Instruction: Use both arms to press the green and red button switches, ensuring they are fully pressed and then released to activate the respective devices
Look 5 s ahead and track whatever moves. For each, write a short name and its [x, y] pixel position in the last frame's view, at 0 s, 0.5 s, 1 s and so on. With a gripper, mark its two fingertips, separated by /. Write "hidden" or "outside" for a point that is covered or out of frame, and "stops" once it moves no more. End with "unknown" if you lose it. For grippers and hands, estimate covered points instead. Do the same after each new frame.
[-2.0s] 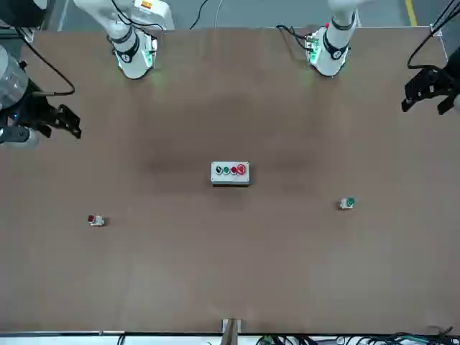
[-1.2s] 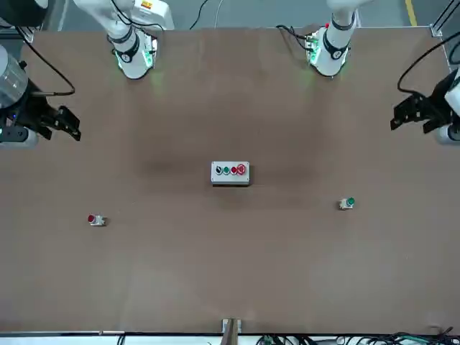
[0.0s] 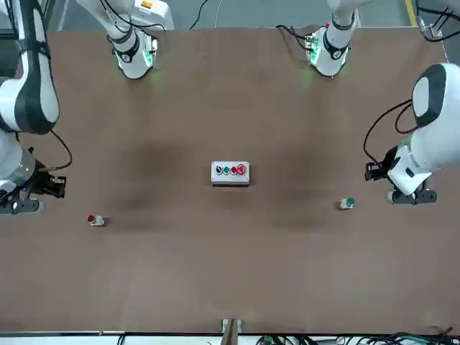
left gripper: [63, 197]/[64, 193] [72, 205]/[73, 202] [81, 214]/[82, 210] [90, 220]/[91, 217] stops
right gripper: [365, 176]/[367, 180] [361, 184]/[362, 188] [356, 192]/[357, 196] [351, 198]/[352, 201] stops

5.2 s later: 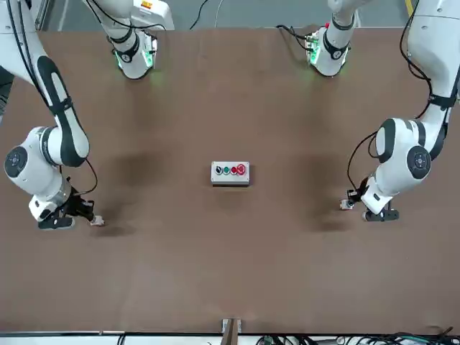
left gripper: [91, 220]/[93, 217] [91, 219]/[93, 216] [91, 218]/[93, 216] [91, 219]/[92, 216] [90, 219]/[92, 216] [90, 219]/[91, 216] [90, 218]/[91, 215] [91, 216]/[93, 213] [93, 214]/[94, 211] [88, 197]/[90, 193] [80, 169]/[81, 165]
right gripper: [349, 201]/[350, 203] [349, 200]/[350, 203] [353, 197]/[355, 200] [361, 191]/[363, 195] [373, 177]/[375, 181] [387, 157]/[389, 162] [394, 140]/[397, 145] [392, 128]/[394, 133] [390, 116]/[392, 120] stops

